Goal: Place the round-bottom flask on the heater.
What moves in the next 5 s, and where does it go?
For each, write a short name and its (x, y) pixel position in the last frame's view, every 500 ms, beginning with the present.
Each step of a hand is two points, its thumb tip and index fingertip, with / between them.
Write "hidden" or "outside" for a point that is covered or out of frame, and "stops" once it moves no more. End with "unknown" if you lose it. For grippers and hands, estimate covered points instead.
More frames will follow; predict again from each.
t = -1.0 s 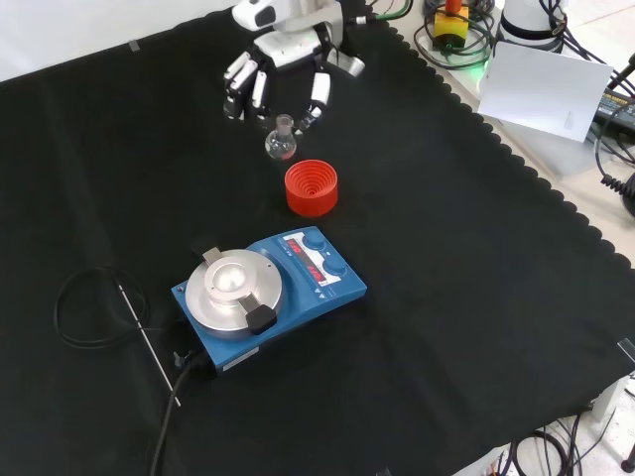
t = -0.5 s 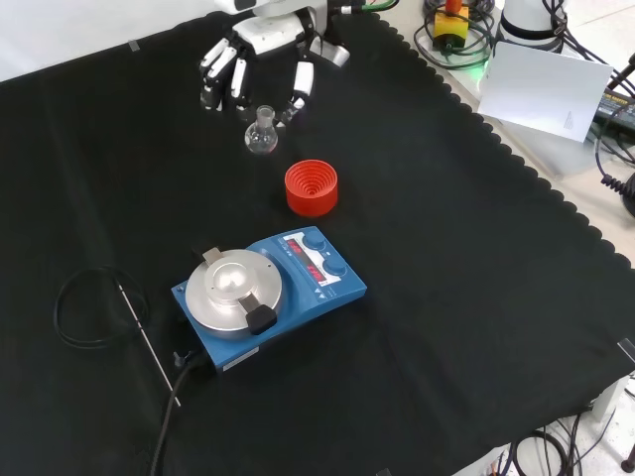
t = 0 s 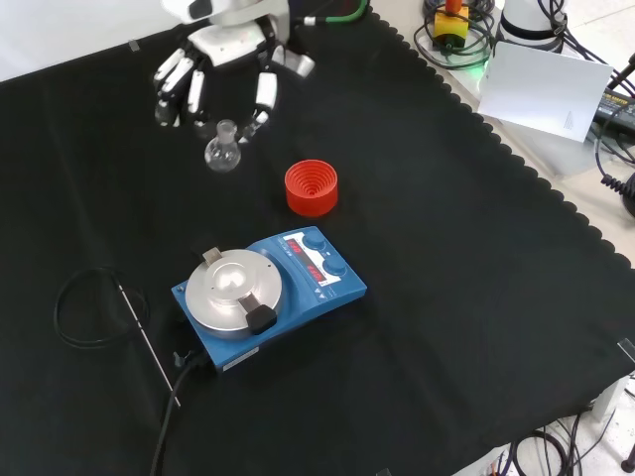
clear glass round-bottom flask: (223, 149) (228, 183) (232, 218) (235, 248) (233, 255) (222, 261) (220, 264) (223, 266) (226, 268) stops
five-fingered robot hand: (240, 140)/(207, 134) (244, 174)/(211, 171) (249, 209)/(215, 209) (252, 237)/(219, 240) (251, 243)/(216, 247) (239, 246)/(204, 254) (236, 248)/(201, 257) (237, 249)/(202, 258) (239, 250)/(204, 258) (241, 251)/(206, 258) (243, 249)/(186, 264)

